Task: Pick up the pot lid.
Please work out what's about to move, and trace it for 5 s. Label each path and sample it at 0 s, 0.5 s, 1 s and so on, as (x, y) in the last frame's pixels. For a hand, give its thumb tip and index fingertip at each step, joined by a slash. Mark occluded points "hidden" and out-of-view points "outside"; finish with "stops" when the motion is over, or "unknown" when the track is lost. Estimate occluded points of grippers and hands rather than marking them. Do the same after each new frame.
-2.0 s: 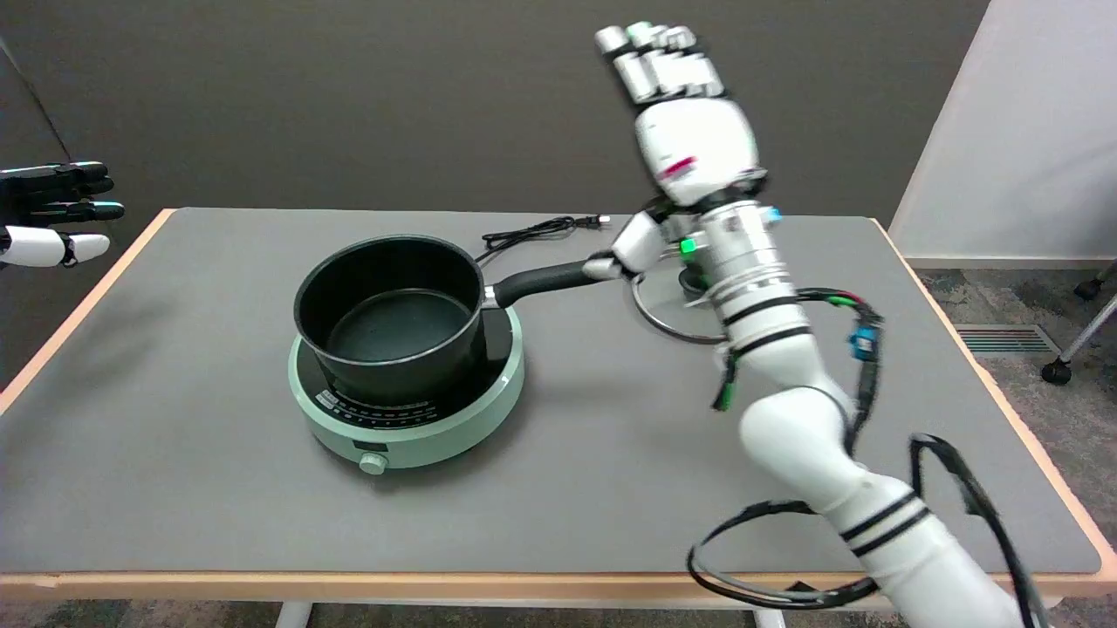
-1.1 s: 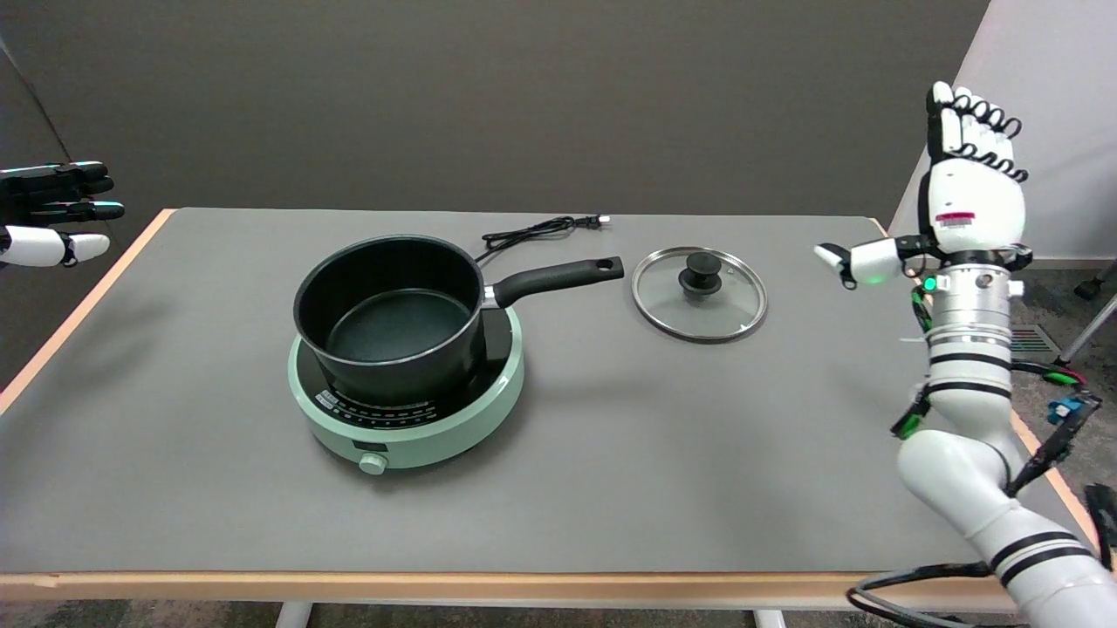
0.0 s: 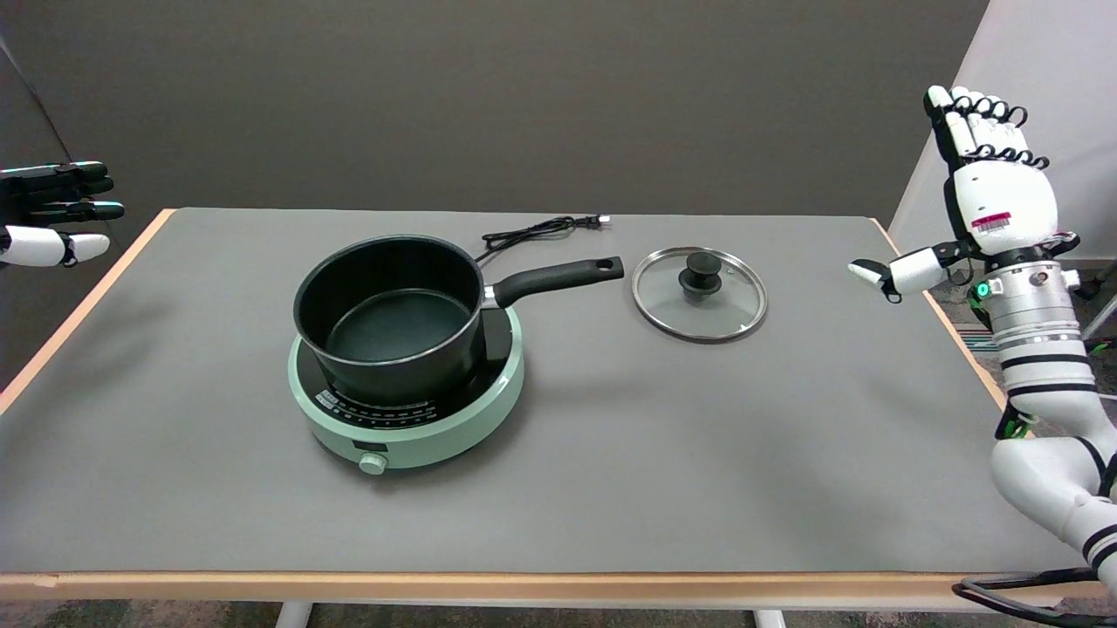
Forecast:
right robot hand: (850, 265)/(934, 89) (852, 263)/(932, 82) (827, 270)/(880, 72) (799, 262)/(825, 64) (771, 254)/(771, 57) (755, 247)/(738, 52) (749, 244)/(723, 52) (743, 249)/(715, 65) (737, 235)/(711, 76) (723, 162)/(716, 117) (715, 170)/(704, 122)

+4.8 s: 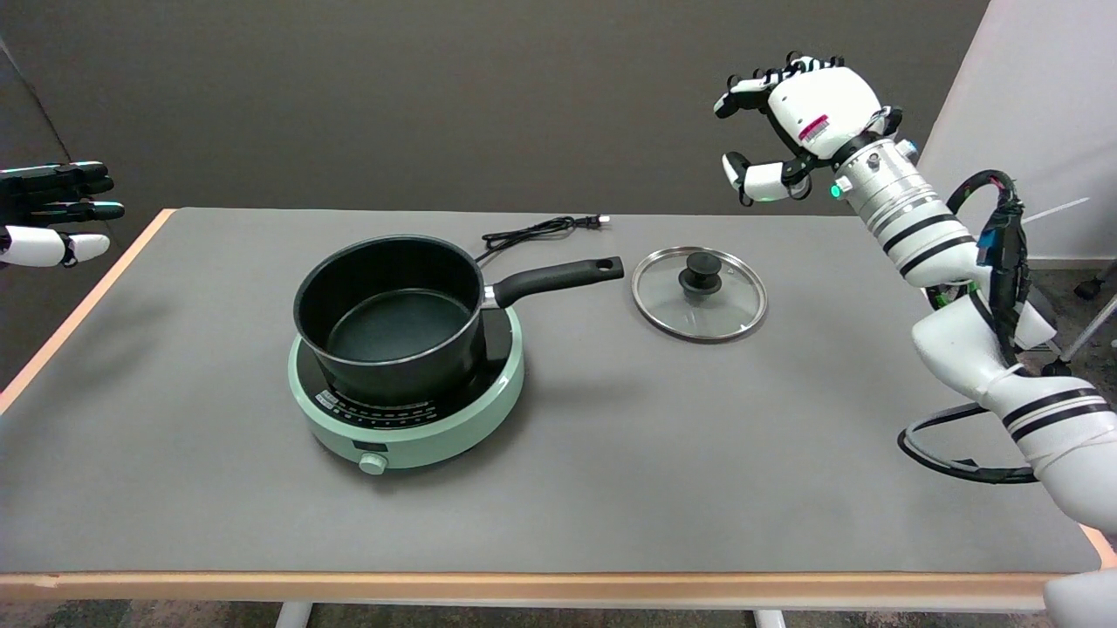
right robot hand: (724, 157)/(717, 115) (702, 188)/(684, 133) (689, 226)/(675, 164) (679, 260)/(669, 193) (682, 275)/(671, 216) (687, 279)/(676, 230) (692, 283)/(681, 245) (698, 286)/(689, 253) (704, 287)/(697, 260) stops

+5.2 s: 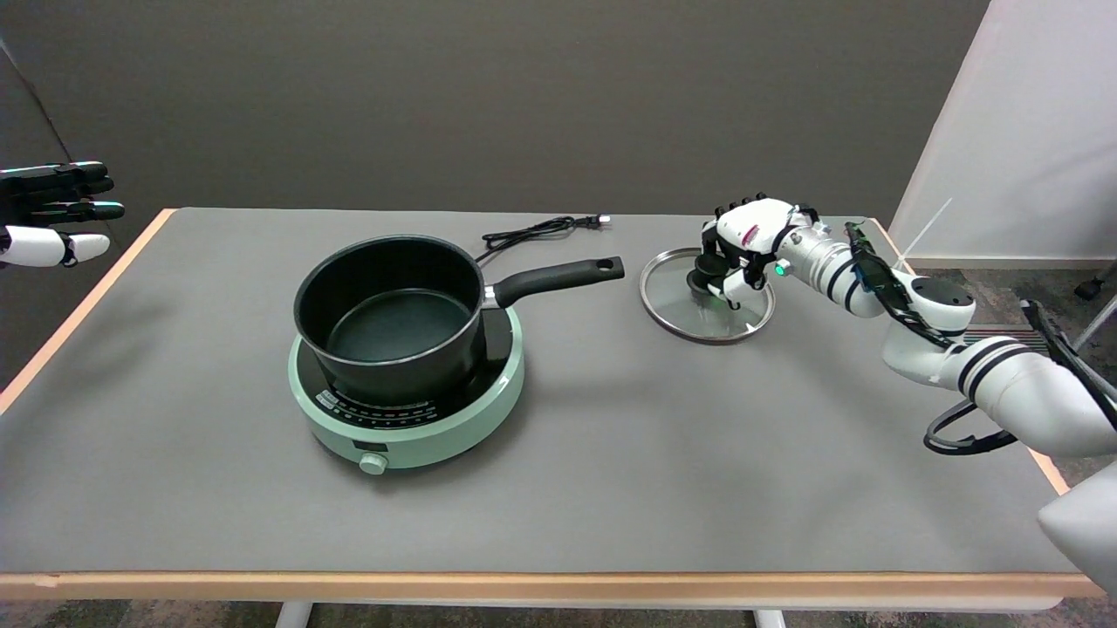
right robot hand: (707, 284)/(702, 267) (714, 284)/(716, 255) (728, 279)/(726, 249) (731, 280)/(728, 250) (727, 283)/(718, 256) (723, 287)/(709, 263) (719, 285)/(702, 257) (713, 279)/(695, 243) (700, 269)/(681, 229) (693, 274)/(675, 234) (693, 284)/(674, 244)

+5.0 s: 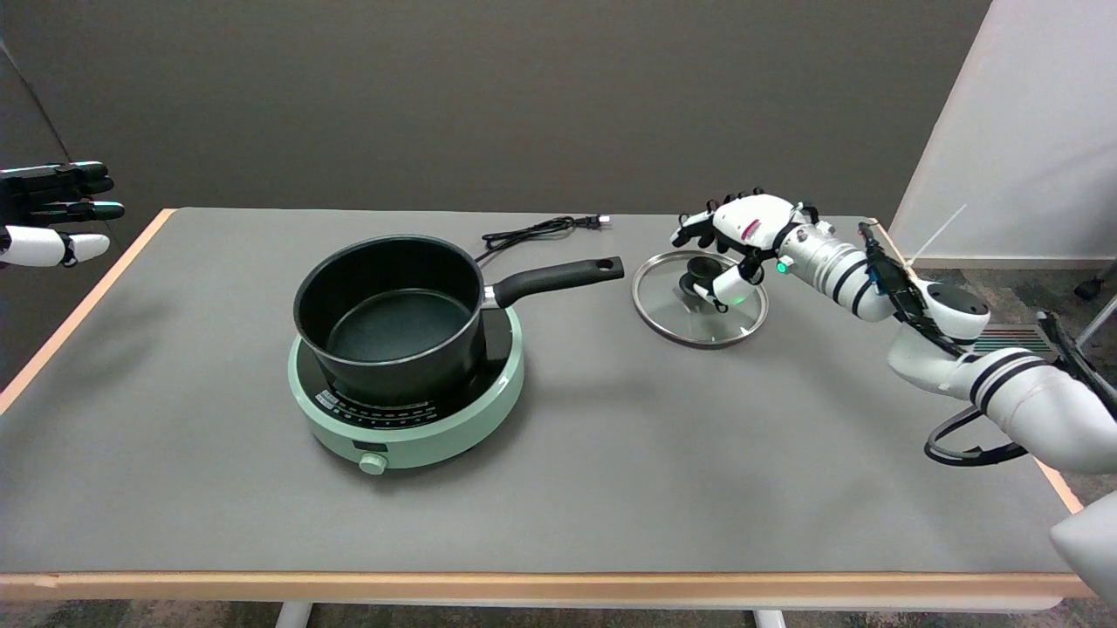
glass pot lid with black knob: (700, 298) (700, 298) (700, 298) (700, 298) (700, 298) (700, 298) (700, 297) (700, 297) (700, 297) (705, 290) (719, 272)
right robot hand: (693, 284)/(674, 244) (694, 287)/(675, 249) (697, 289)/(684, 258) (698, 289)/(687, 261) (697, 288)/(687, 263) (696, 288)/(688, 265) (700, 288)/(691, 269) (700, 290)/(693, 270) (700, 290)/(693, 270) (710, 284)/(698, 260) (728, 272)/(717, 246)

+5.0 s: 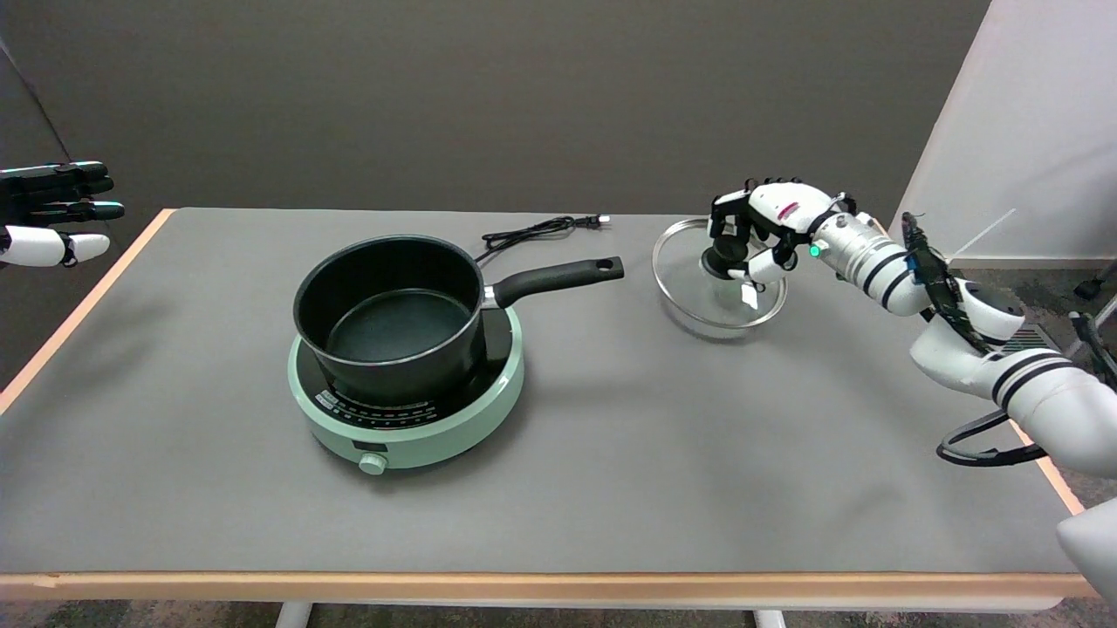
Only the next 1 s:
glass pot lid with black knob: (719, 272) (726, 241) (703, 180)
right robot hand: (728, 272)/(717, 246) (737, 242)/(724, 209) (719, 183)/(707, 147)

